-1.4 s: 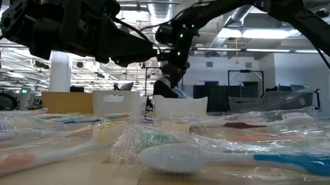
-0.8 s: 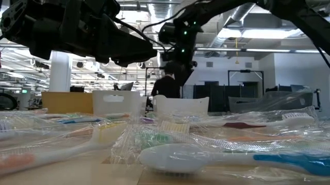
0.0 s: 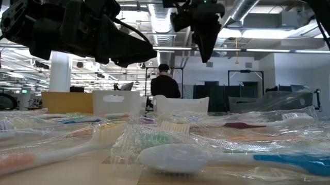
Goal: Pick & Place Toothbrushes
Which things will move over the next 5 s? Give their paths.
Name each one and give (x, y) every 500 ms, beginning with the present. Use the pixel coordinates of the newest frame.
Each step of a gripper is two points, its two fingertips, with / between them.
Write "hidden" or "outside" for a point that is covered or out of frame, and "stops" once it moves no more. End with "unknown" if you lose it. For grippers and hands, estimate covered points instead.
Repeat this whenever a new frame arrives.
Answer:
wrapped maroon and white toothbrush: (253, 123) (253, 123) (253, 123) (253, 123) (253, 123) (253, 123) (253, 126) (254, 129) stops
robot's right gripper: (207, 60)/(205, 63) (213, 52)/(209, 55) (227, 42)/(223, 46) (249, 75)/(242, 78) (240, 115)/(234, 114) (231, 119)/(226, 117) (228, 134)/(223, 132) (218, 111)/(215, 111) (216, 111)/(214, 110) (214, 111)/(210, 110) (217, 115)/(210, 113)

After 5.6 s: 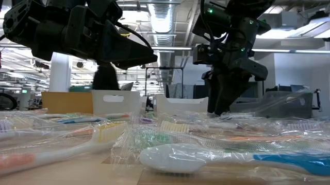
wrapped purple and white toothbrush: (227, 121) (227, 120) (228, 118) (228, 105) (233, 74) (231, 40) (250, 15) (238, 4) (204, 7) (196, 8) (196, 10)
robot's left gripper: (157, 58)/(152, 54) (157, 58)/(152, 54) (157, 58)/(152, 54) (157, 58)/(152, 54) (157, 58)/(152, 54) (157, 58)/(153, 53) (157, 57)/(154, 53) (167, 26)/(166, 17) (181, 30)/(179, 21) (181, 26)/(179, 17) (182, 28)/(181, 21)
robot's right gripper: (216, 115)/(209, 113) (217, 136)/(210, 132) (213, 132)/(213, 131) (214, 109)/(213, 109) (225, 76)/(225, 76) (208, 35)/(207, 35) outside outside outside outside outside

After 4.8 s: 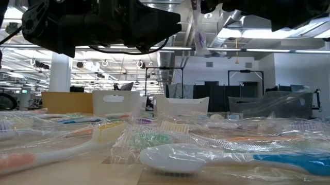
wrapped purple and white toothbrush: (196, 9) (196, 11) (196, 12) (196, 13) (196, 13) (192, 13) (187, 12) (181, 11) (163, 15) (149, 22) (131, 55)
robot's left gripper: (181, 27)/(179, 18) (187, 17)/(187, 7) (192, 8)/outside (193, 12)/(192, 2) (193, 11)/(192, 6) (193, 13)/(193, 13) (193, 17)/(193, 17) (180, 12)/(180, 12) (152, 19)/(152, 19) (144, 25)/(144, 25) (127, 56)/(127, 56)
robot's right gripper: outside outside outside outside outside outside outside/(179, 0) outside outside outside outside

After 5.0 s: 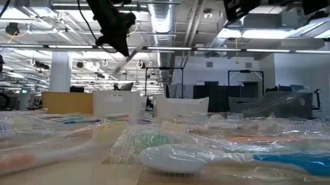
wrapped purple and white toothbrush: (131, 55) (129, 78) (127, 82) (124, 86) (118, 91) hidden hidden hidden hidden hidden hidden
robot's left gripper: (127, 56)/(127, 56) (127, 76)/(127, 76) (120, 85)/(120, 85) (120, 85)/(120, 85) (113, 92)/(113, 92) (115, 93)/(117, 92) (130, 73)/(134, 71) (154, 28)/(154, 20) (150, 26)/(149, 18) (150, 22)/(149, 13) (150, 22)/(149, 13)
robot's right gripper: outside outside outside outside outside outside outside (232, 66)/(222, 72) (222, 84)/(218, 88) (222, 83)/(217, 88) (227, 101)/(223, 103)

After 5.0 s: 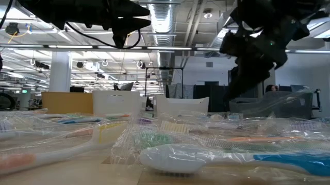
wrapped blue and white toothbrush: (245, 126) (245, 126) (245, 126) (245, 126) (244, 118) (234, 96) (216, 81) (194, 72) (181, 71) (183, 83) (184, 97)
robot's left gripper: (150, 22)/(149, 13) (150, 22)/(149, 14) (147, 31)/(145, 23) (140, 43)/(139, 36) (139, 46)/(138, 39) (139, 46)/(138, 39) (131, 57)/(130, 51) (130, 61)/(128, 54) (129, 60)/(127, 53) (124, 55)/(122, 47) (126, 53)/(123, 46)
robot's right gripper: (227, 101)/(223, 103) (235, 135)/(233, 132) (235, 132)/(234, 132) (236, 124)/(236, 124) (234, 115)/(234, 115) (229, 105)/(229, 105) (201, 53)/(201, 53) (176, 54)/(176, 54) (176, 65)/(176, 65) (175, 83)/(175, 83) (179, 92)/(179, 92)

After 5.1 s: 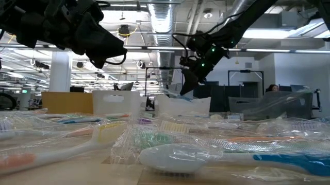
robot's right gripper: (179, 94)/(179, 94) (180, 96)/(180, 96) (175, 87)/(179, 88) (183, 82)/(186, 85) (217, 82)/(216, 82) (261, 69)/(248, 66) (263, 66)/(249, 62) (279, 95)/(258, 90) (272, 97)/(249, 94) (245, 88)/(225, 86) (267, 125)/(248, 118)

